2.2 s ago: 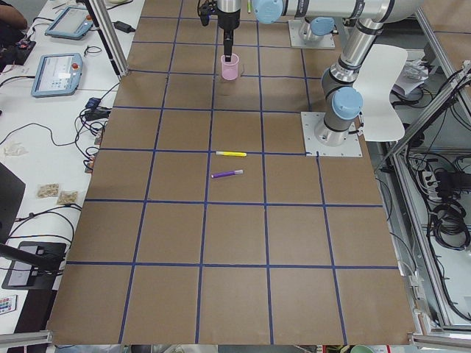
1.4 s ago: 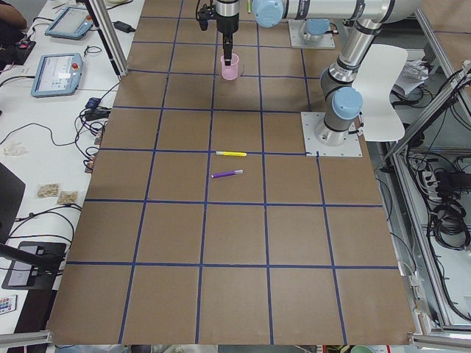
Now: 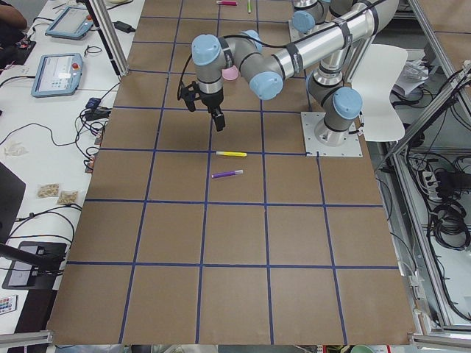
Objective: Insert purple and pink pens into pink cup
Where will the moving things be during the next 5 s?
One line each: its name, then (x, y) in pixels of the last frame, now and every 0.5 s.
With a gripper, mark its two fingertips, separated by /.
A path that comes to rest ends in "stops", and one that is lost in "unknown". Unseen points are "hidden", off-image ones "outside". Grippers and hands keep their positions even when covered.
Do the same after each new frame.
purple pen: (227, 174) (227, 174) (227, 174) (227, 174) (227, 173) (227, 173) (226, 170) (221, 165) (214, 151) (205, 123) (201, 104)
pink pen: (227, 3) (227, 3) (227, 3) (227, 3) hidden hidden hidden hidden (225, 32) hidden hidden
robot's left gripper: (219, 133)/(211, 116) (216, 163)/(208, 146) (215, 178)/(208, 160) (214, 183)/(208, 166) (215, 182)/(211, 170) (216, 182)/(213, 171) (216, 178)/(215, 175) (211, 174)/(210, 171) (197, 155)/(196, 151) (191, 130)/(190, 127) (185, 101)/(184, 98)
robot's right gripper: outside outside (231, 4)/outside (231, 6)/outside (231, 4)/(232, 3) outside outside (220, 21)/(222, 20) (238, 45)/(240, 44) (245, 52)/(247, 52) (240, 56)/(242, 55)

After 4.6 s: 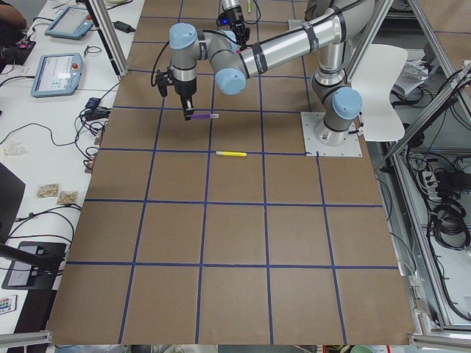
purple pen: (202, 117) (200, 100) (199, 84) (199, 84) (199, 84) (202, 67) (206, 49) (221, 51) (226, 53) (228, 56) (228, 60)
robot's left gripper: (189, 122)/(188, 119) (185, 96)/(184, 93) (185, 85)/(184, 83) (186, 87)/(185, 84) (186, 87)/(185, 84) (186, 64)/(185, 62) (199, 48)/(198, 45) (210, 50)/(208, 48) (216, 52)/(214, 50) (218, 56)/(216, 54) (219, 58)/(217, 56)
robot's right gripper: (244, 54)/(246, 53) (238, 56)/(241, 55) (237, 58)/(240, 57) (236, 59)/(239, 58) (217, 47)/(229, 45) (208, 21)/(219, 17) outside outside outside outside outside

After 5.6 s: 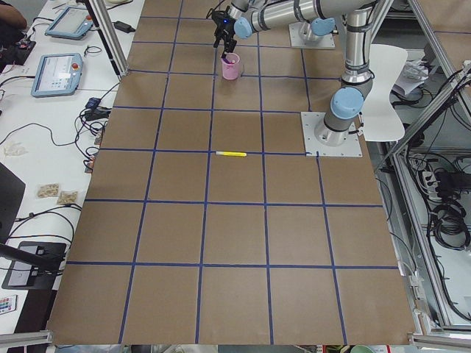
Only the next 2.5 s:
robot's left gripper: (222, 58)/(215, 49) (215, 52)/(210, 42) (208, 60)/(203, 48) (215, 72)/(215, 59) (225, 73)/(225, 59) (230, 74)/(229, 60)

